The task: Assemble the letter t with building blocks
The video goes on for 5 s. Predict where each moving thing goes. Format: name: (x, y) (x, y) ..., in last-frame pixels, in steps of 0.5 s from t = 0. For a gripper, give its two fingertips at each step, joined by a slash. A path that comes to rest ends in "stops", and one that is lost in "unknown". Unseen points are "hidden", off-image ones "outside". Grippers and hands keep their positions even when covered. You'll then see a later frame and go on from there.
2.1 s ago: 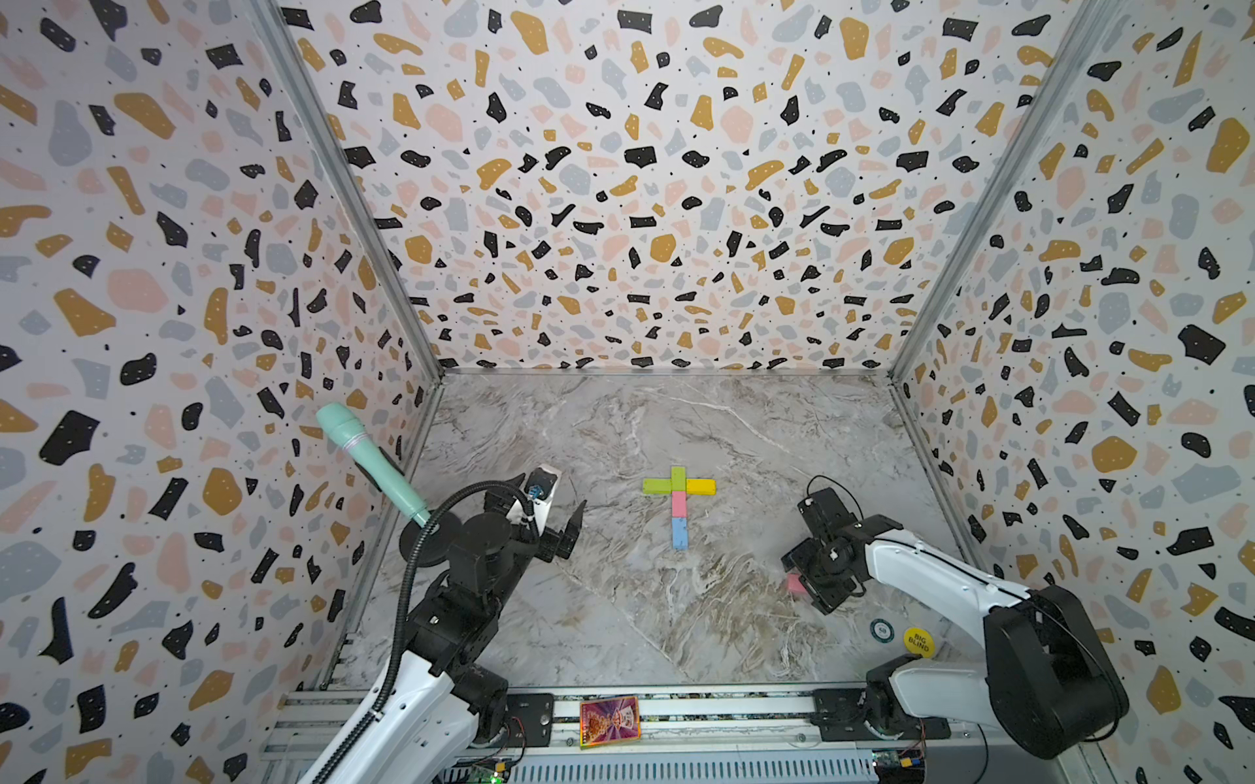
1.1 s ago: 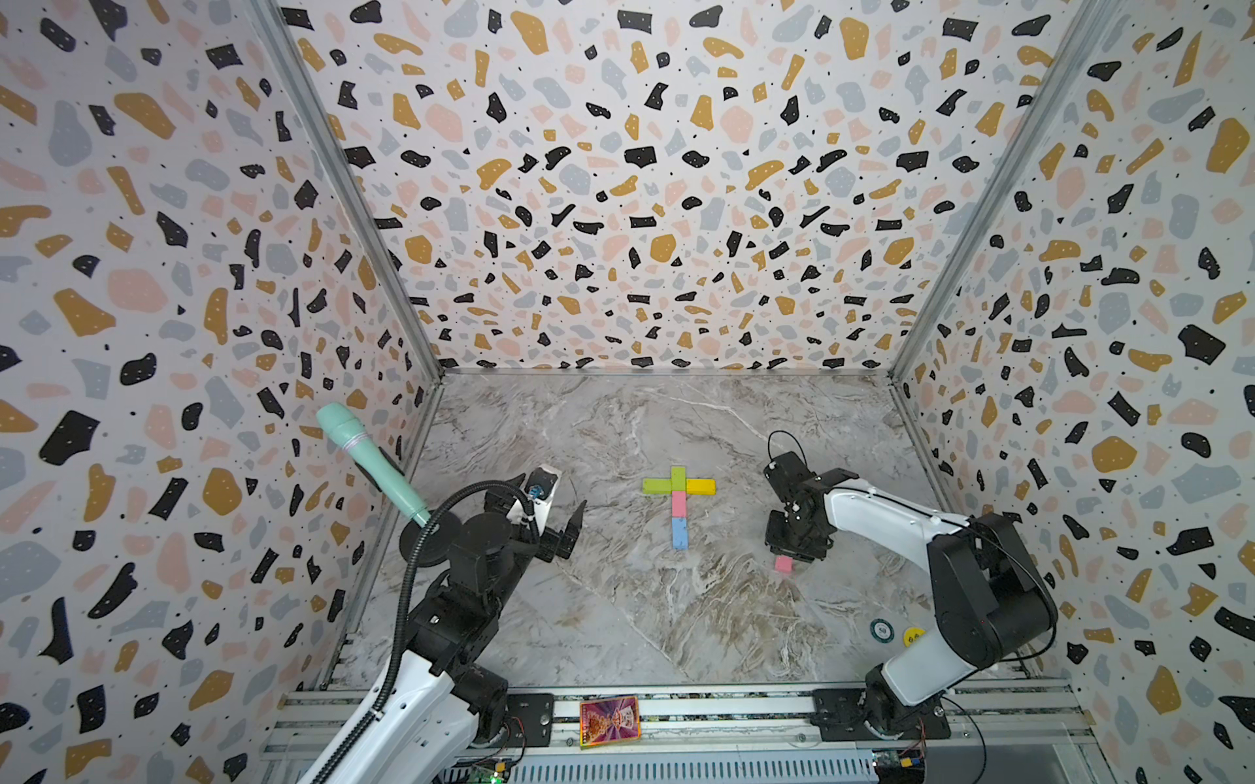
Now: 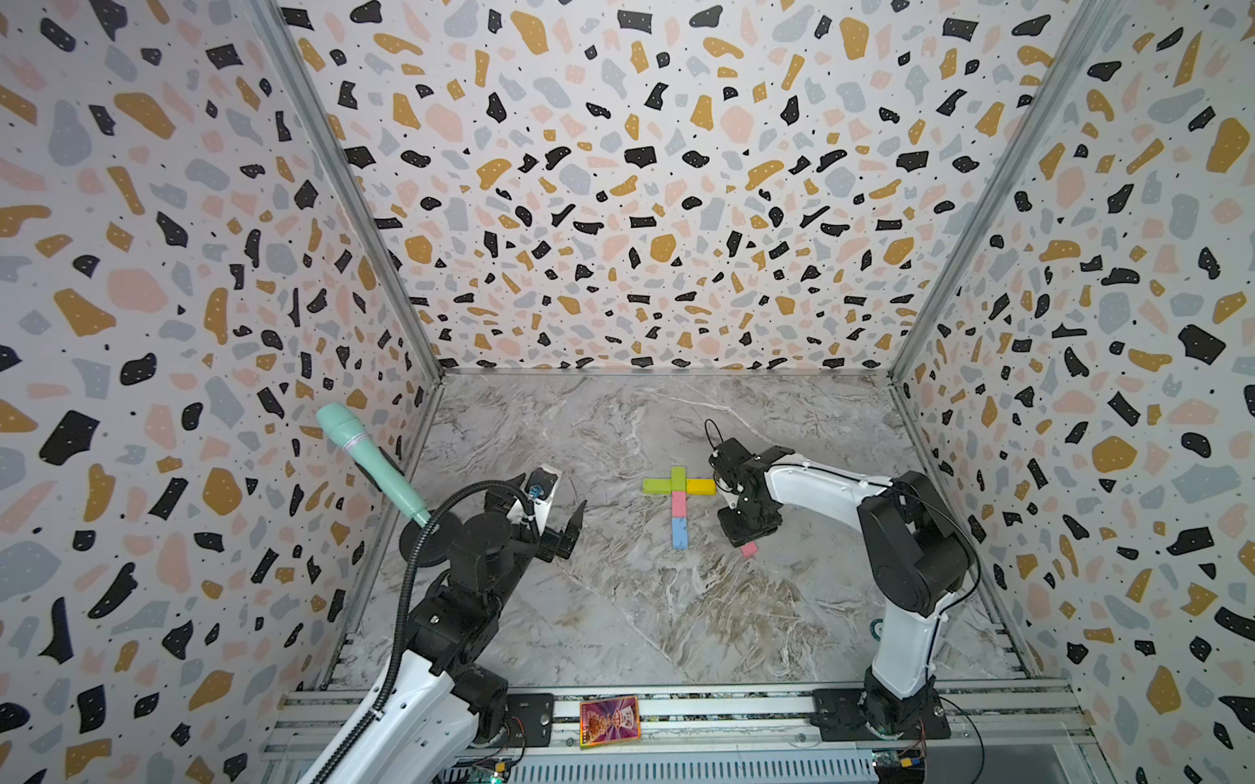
pink block: (747, 545) (747, 547) (725, 528) (715, 516) (709, 521) (708, 530) stops
right gripper: (757, 539)/(735, 545) (757, 541)/(735, 547) (731, 534)/(719, 523) (718, 524)/(717, 508) (712, 531)/(712, 513) (711, 540)/(711, 523) (710, 549)/(710, 531) stops

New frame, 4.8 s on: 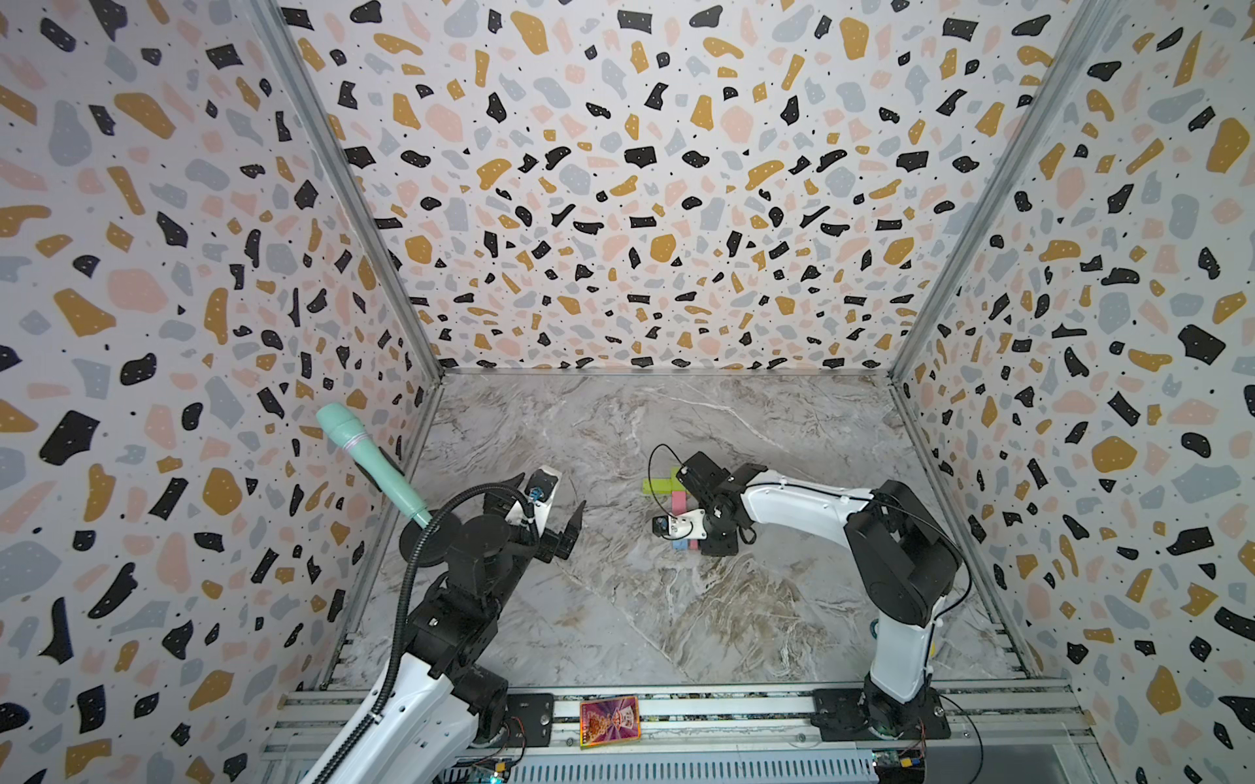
left gripper: (526, 474)/(584, 500) (526, 474)/(584, 500) (526, 474)/(584, 500) (526, 474)/(584, 500) (526, 474)/(584, 500) (526, 474)/(584, 500) (526, 474)/(584, 500) (526, 474)/(584, 500) (500, 469)/(568, 479) (480, 488)/(546, 485) (471, 502)/(530, 490)
right gripper: (706, 549)/(706, 531) (705, 549)/(705, 531) (704, 549)/(704, 531) (704, 549)/(704, 531) (704, 549)/(704, 531) (704, 551)/(704, 529) (704, 551)/(704, 527) (706, 541)/(706, 515) (754, 474)/(777, 458) (794, 463)/(833, 459) (806, 479)/(850, 479)

